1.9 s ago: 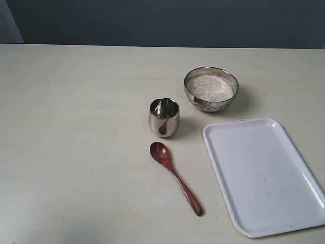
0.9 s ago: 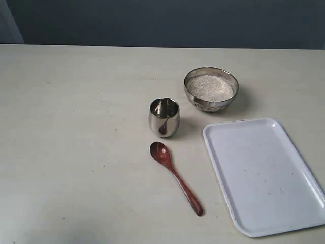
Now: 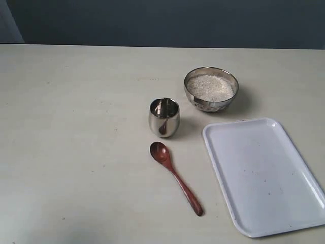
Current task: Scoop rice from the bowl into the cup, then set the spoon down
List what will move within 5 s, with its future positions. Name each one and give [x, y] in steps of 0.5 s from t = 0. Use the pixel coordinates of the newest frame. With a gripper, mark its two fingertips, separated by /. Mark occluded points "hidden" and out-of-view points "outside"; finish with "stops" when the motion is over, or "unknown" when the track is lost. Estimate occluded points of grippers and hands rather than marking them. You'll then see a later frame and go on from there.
dark red wooden spoon: [176, 176] [176, 176] [176, 176] [176, 176] [176, 176] [176, 176] [176, 176] [175, 177] [179, 175] [196, 151] [220, 112]
robot's right gripper: outside [240, 126]/[240, 126] [186, 177]/[203, 166] [164, 195]/[181, 182] [178, 200]/[194, 186] [181, 210]/[198, 196] [182, 212]/[198, 197] [186, 209]/[194, 202] [191, 210]/[198, 204] [215, 189]/[222, 181] [263, 123]/[269, 114]

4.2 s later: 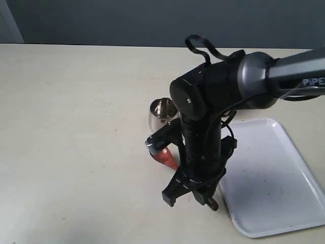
dark red wooden spoon: [182, 174] [206, 135] [230, 96] [242, 78] [238, 72] [238, 69] [240, 75] [239, 78] [236, 79] [234, 83] [231, 87]
robot's right gripper: [199, 205]/[206, 198] [232, 161]/[239, 153] [290, 101]/[296, 91] [283, 87]/[283, 78] [274, 67]/[273, 58] [274, 50]/[273, 41] [270, 82]/[270, 73] [273, 78]/[271, 69] [270, 79]/[268, 71] [266, 83]/[264, 75] [262, 89]/[260, 82]

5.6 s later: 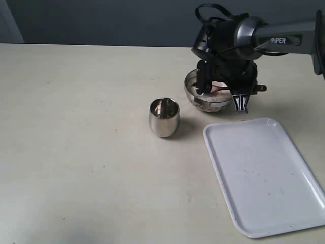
dark red wooden spoon: [229, 88] [237, 88] [236, 91] [230, 87] [221, 85] [191, 93] [195, 91] [195, 95] [196, 98] [191, 96] [192, 94]
robot's right gripper: [254, 96]/[254, 88] [265, 99]/[265, 91] [263, 104]/[264, 97] [258, 106]/[260, 99] [246, 103]/[248, 96] [218, 110]/[220, 103] [222, 109]/[224, 101] [222, 119]/[224, 111] [224, 113]/[226, 104] [219, 111]/[221, 102] [220, 109]/[222, 100]

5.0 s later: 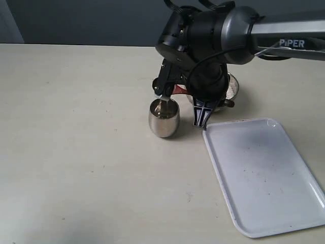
dark red wooden spoon: [192, 94] [204, 103] [201, 98] [194, 92] [191, 91] [188, 90] [185, 90] [183, 93] [182, 97] [213, 75] [227, 76]
robot's right gripper: [220, 109]/[222, 100] [232, 117]/[234, 108] [228, 107]/[230, 98] [223, 101]/[224, 92] [224, 108]/[225, 98] [223, 106]/[224, 96] [217, 97]/[218, 88] [219, 101]/[222, 91] [214, 116]/[219, 107] [229, 109]/[238, 103] [234, 111]/[243, 108]

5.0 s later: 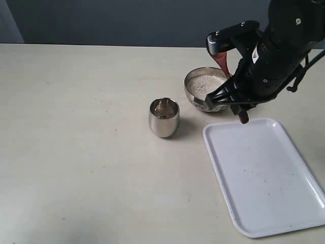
dark red wooden spoon: [227, 76] [259, 65] [283, 74] [276, 115] [267, 131] [265, 140] [262, 158] [261, 164] [261, 166] [254, 170] [254, 170]
robot's right gripper: [234, 111]/[243, 108] [262, 102]/[272, 99] [286, 117]/[296, 116] [269, 151]/[279, 151] [262, 164]/[271, 165] [262, 172]/[272, 173] [261, 188]/[270, 189] [260, 195]/[269, 196] [260, 195]/[269, 196] [258, 196]/[271, 197] [257, 188]/[271, 189]

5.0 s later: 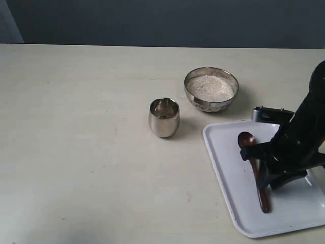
robot's right gripper: [257, 188]/[271, 189] [274, 118]/[274, 118] [290, 101]/[290, 101] [293, 87]/[293, 87] outside outside outside outside outside outside outside

